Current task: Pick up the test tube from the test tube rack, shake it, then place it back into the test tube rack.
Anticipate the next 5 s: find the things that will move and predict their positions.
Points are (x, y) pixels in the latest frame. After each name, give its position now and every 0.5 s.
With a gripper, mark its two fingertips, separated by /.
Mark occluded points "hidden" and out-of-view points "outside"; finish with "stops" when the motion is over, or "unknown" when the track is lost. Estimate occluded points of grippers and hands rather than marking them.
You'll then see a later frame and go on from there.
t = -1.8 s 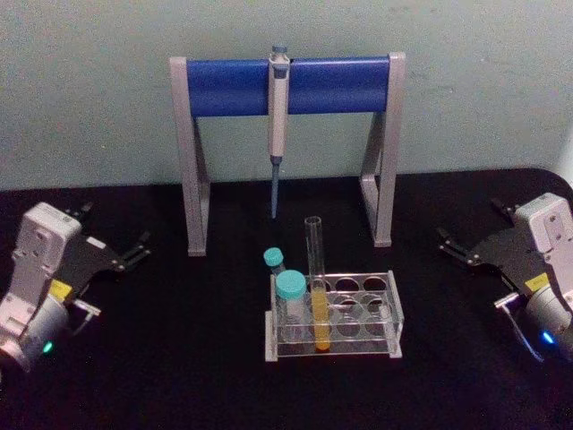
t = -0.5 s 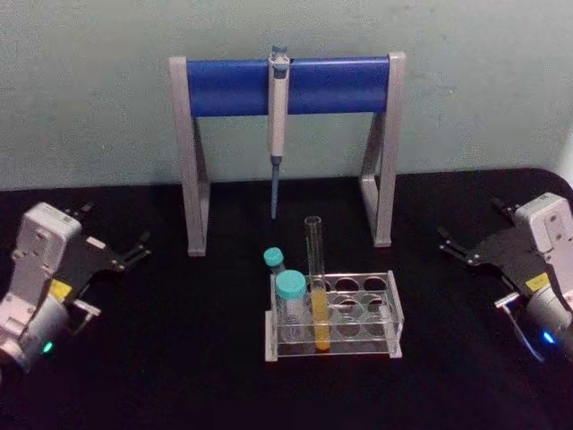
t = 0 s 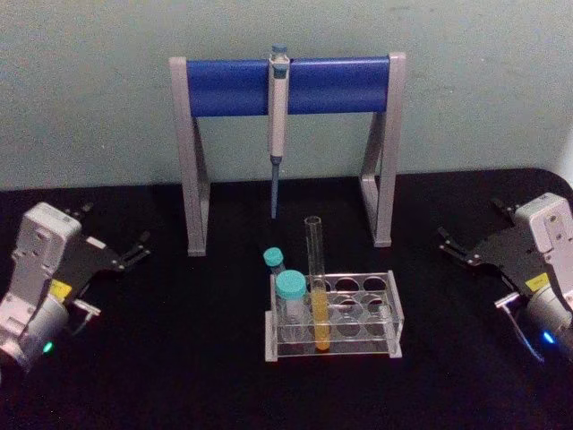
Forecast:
robot's right gripper: (444, 230)/(496, 201) (444, 230)/(496, 201) (444, 230)/(496, 201) (442, 236)/(493, 207) (414, 259)/(463, 228) (371, 277)/(417, 243) (334, 279)/(378, 242) (310, 269)/(352, 231) (299, 266)/(341, 230) (295, 270)/(336, 234) (294, 269)/(335, 234)

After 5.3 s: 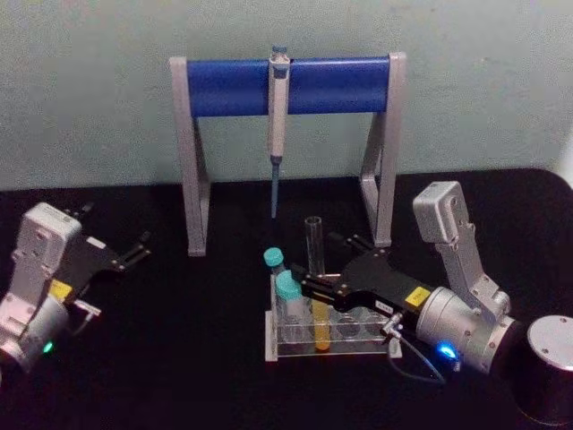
glass test tube with orange liquid: (318, 283) (320, 282) (321, 281) (321, 281) (321, 279) (325, 265) (329, 251) (334, 229) (340, 205) (350, 198) (370, 206)
robot's right gripper: (297, 266)/(332, 236) (306, 258)/(324, 243) (311, 255)/(321, 247) (311, 255)/(321, 247) (313, 253)/(323, 245) (319, 251)/(329, 243) (325, 229)/(336, 220) (329, 202)/(340, 193) (337, 181)/(349, 172) (344, 172)/(355, 164) (376, 181)/(388, 173)

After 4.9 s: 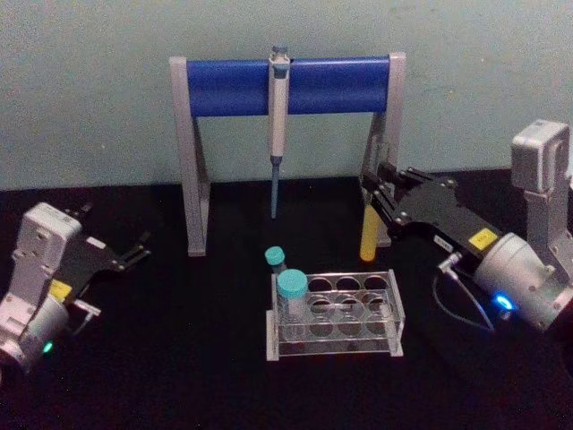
glass test tube with orange liquid: (374, 199) (355, 232) (336, 207) (351, 196) (370, 208) (358, 226) (343, 216) (354, 201) (359, 198) (383, 201) (375, 235)
robot's right gripper: (371, 173)/(383, 166) (352, 202)/(363, 194) (333, 182)/(344, 174) (350, 172)/(361, 165) (377, 182)/(388, 175) (352, 208)/(363, 200) (337, 187)/(348, 179) (352, 176)/(363, 169) (356, 174)/(368, 166) (381, 176)/(393, 169) (370, 209)/(381, 200)

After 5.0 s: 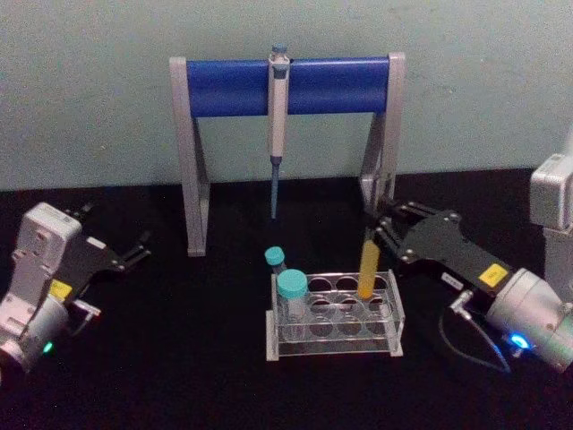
glass test tube with orange liquid: (375, 235) (350, 219) (347, 206) (354, 202) (356, 202) (353, 213) (342, 234) (333, 247) (329, 254) (326, 264) (325, 273)
robot's right gripper: (370, 209)/(381, 200) (335, 198)/(346, 190) (349, 178)/(360, 170) (351, 177)/(363, 169) (354, 178)/(365, 170) (350, 190)/(361, 181) (337, 214)/(346, 204) (328, 224)/(337, 215) (325, 229)/(333, 219) (322, 240)/(331, 231) (319, 249)/(328, 240)

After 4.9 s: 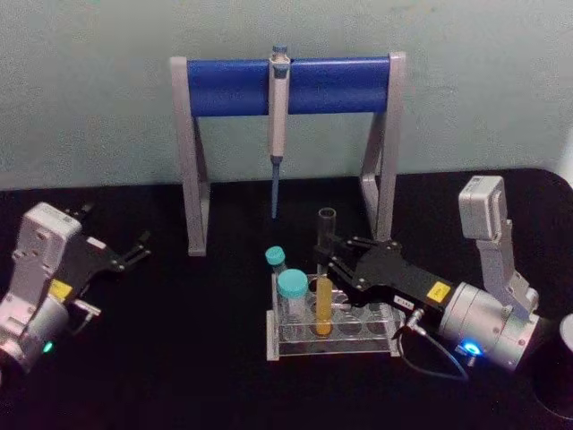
glass test tube with orange liquid: (325, 271) (323, 279) (323, 284) (322, 282) stops
robot's right gripper: (320, 247)/(329, 239) (317, 256)/(326, 247) (317, 260)/(326, 251) (317, 261)/(327, 252) (307, 268)/(333, 243) (303, 274)/(339, 239) (303, 266)/(339, 230) (345, 192)/(394, 157) (413, 193)/(471, 175) (416, 245)/(469, 230) (412, 262)/(464, 248)

